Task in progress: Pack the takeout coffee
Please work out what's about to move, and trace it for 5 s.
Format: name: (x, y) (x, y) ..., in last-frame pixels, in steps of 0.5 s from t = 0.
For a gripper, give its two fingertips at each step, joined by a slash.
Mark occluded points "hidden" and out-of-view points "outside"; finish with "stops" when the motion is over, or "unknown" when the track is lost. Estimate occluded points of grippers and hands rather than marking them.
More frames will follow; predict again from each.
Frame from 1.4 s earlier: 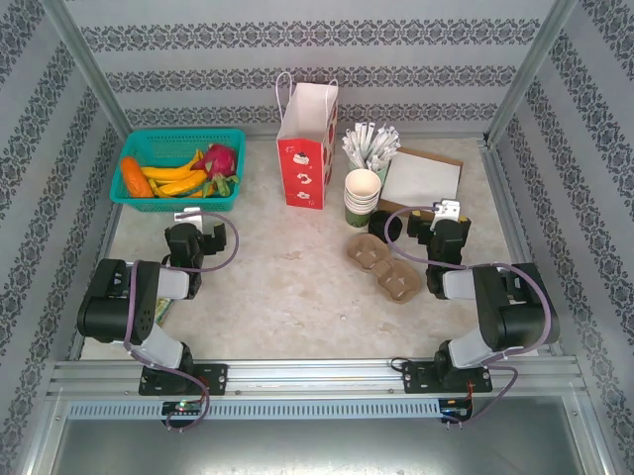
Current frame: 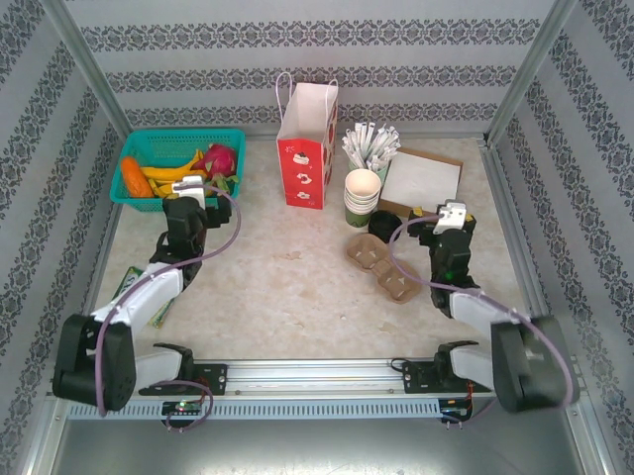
green paper cup: (362, 190) (362, 190) (362, 190) (362, 190) (362, 190) (361, 192) (363, 185) (366, 174) (362, 173) (329, 209) (302, 239)
robot's left gripper: (182, 195)/(219, 193) (201, 206)/(235, 192) (216, 217)/(244, 195) (230, 208)/(257, 187) (235, 204)/(262, 185) (235, 205)/(262, 185) (233, 206)/(261, 186) (231, 207)/(259, 187) (233, 193)/(260, 172) (228, 198)/(254, 175) (227, 209)/(260, 194)
robot's right gripper: (421, 209)/(458, 213) (402, 202)/(433, 210) (372, 188)/(400, 199) (370, 181)/(395, 187) (373, 183)/(387, 184) (376, 187)/(382, 187) (378, 185)/(379, 185) (383, 176)/(383, 176) (383, 161)/(384, 161) (334, 195)/(335, 195) (318, 230)/(319, 229)

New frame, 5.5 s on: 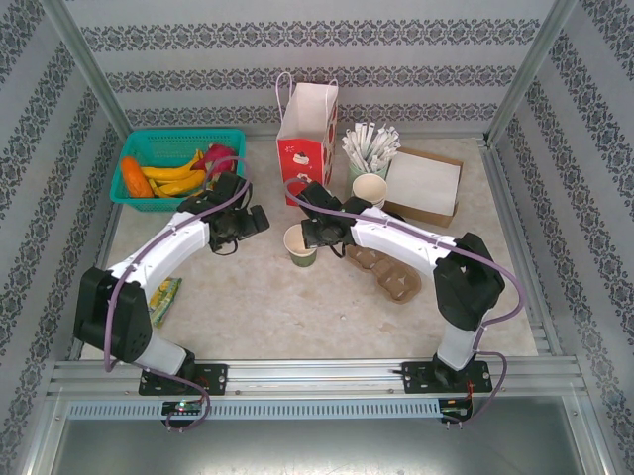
robot's left gripper: (227, 239)/(260, 225) (237, 248)/(269, 235) (238, 249)/(271, 236) (238, 240)/(270, 224) (243, 229)/(272, 209) (243, 232)/(274, 216) (243, 246)/(275, 232) stops
robot's right gripper: (317, 235)/(318, 235) (318, 232)/(319, 232) (314, 232)/(324, 230) (332, 209)/(366, 212) (404, 217)/(421, 241) (398, 229)/(403, 246) (395, 228)/(398, 242) stops

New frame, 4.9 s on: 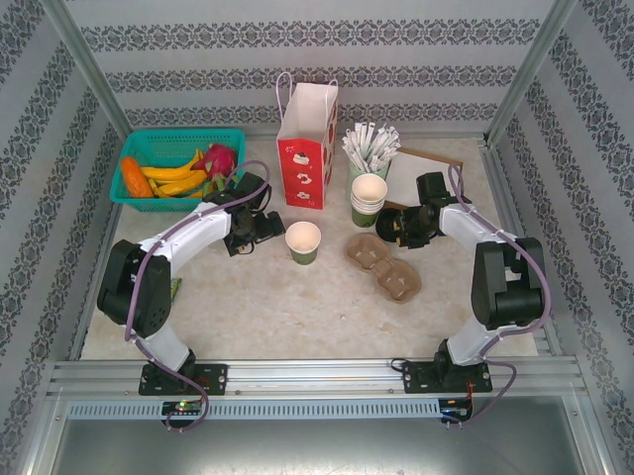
black cup lid: (392, 222) (392, 220) (392, 219) (392, 219) (392, 219) (394, 214) (397, 211) (392, 213) (396, 209) (393, 212) (389, 215)
robot's right gripper: (397, 231)/(399, 240) (399, 224)/(401, 236) (397, 227)/(399, 237) (398, 222)/(400, 236) (397, 226)/(398, 237) (398, 226)/(399, 231) (403, 225)/(404, 228) (401, 220)/(403, 221) (403, 218)/(415, 221) (379, 221)/(394, 222) (379, 223)/(392, 221)

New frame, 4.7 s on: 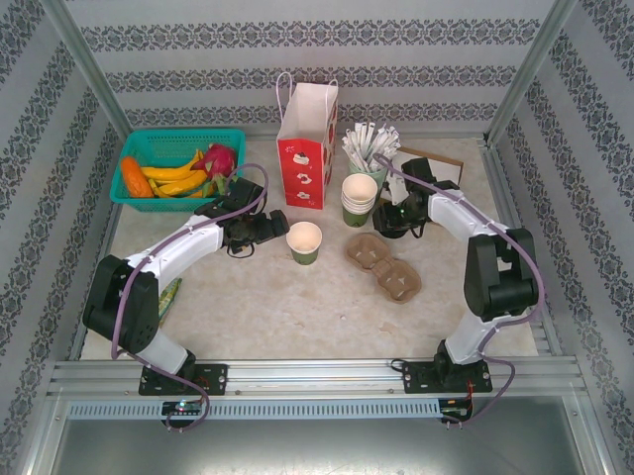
black cup lid: (387, 216) (390, 215) (394, 214) (396, 203) (369, 185) (338, 176) (317, 175) (311, 177) (308, 177) (321, 169) (328, 159)
robot's left gripper: (250, 242)/(282, 229) (251, 241)/(282, 229) (251, 241)/(282, 229) (251, 238)/(283, 226) (267, 191)/(298, 190) (277, 167)/(307, 178) (281, 166)/(301, 177) (293, 171)/(302, 176) (299, 171)/(302, 172) (308, 163)/(311, 165) (314, 154)/(317, 155)
robot's right gripper: (377, 224)/(393, 223) (381, 225)/(393, 222) (386, 222)/(388, 221) (386, 206)/(388, 206) (358, 196)/(359, 195) (317, 202)/(318, 200) (309, 201)/(309, 199) (306, 204)/(306, 202) (316, 205)/(327, 174) (329, 173)/(354, 178) (323, 164)/(336, 170)

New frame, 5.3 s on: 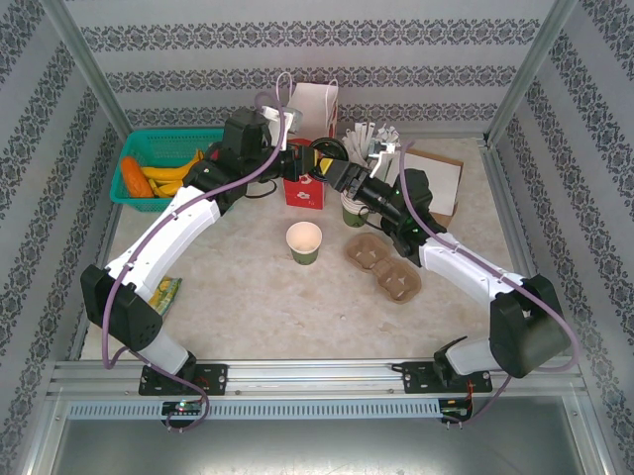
black cup lid: (328, 159) (329, 160) (333, 166) (313, 174) (298, 181) (295, 183) (292, 186) stops
robot's left gripper: (313, 154)/(316, 155) (316, 155)/(318, 155) (304, 158)/(321, 164) (250, 134)/(274, 138) (244, 144)/(272, 154) (250, 166)/(275, 173) (266, 175)/(281, 179) (274, 180)/(286, 185) (276, 181)/(287, 186) (268, 177)/(281, 181) (278, 182)/(287, 186)
robot's right gripper: (323, 162)/(332, 164) (326, 162)/(329, 162) (331, 168)/(335, 166) (319, 164)/(324, 156) (298, 180)/(296, 175) (294, 181)/(291, 179) (289, 184)/(286, 182) stops

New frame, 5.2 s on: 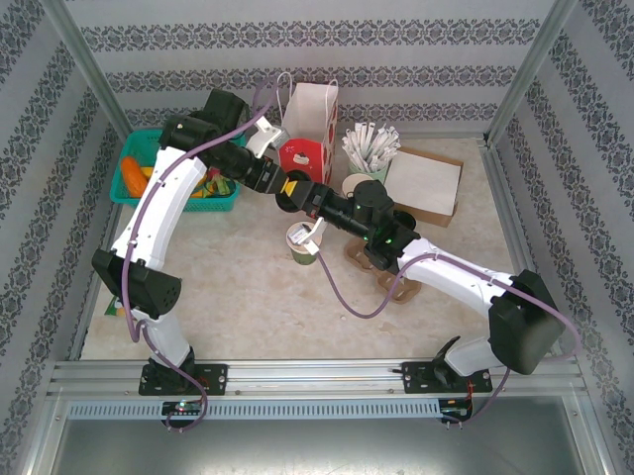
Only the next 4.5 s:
black cup lid: (294, 191) (294, 191) (290, 181) (276, 190) (288, 214) (303, 232) (303, 233) stops
robot's left gripper: (280, 184)/(286, 187) (281, 185)/(282, 186) (278, 177)/(279, 177) (262, 186)/(263, 187) (273, 217)/(274, 217) (290, 233)/(290, 233) stops
robot's right gripper: (290, 189)/(287, 187) (290, 189)/(287, 187) (300, 193)/(288, 172) (313, 218)/(332, 183) (309, 213)/(345, 205) (319, 212)/(347, 222) (305, 229)/(332, 235) (301, 231)/(328, 237) (300, 235)/(328, 242) (298, 237)/(325, 244)

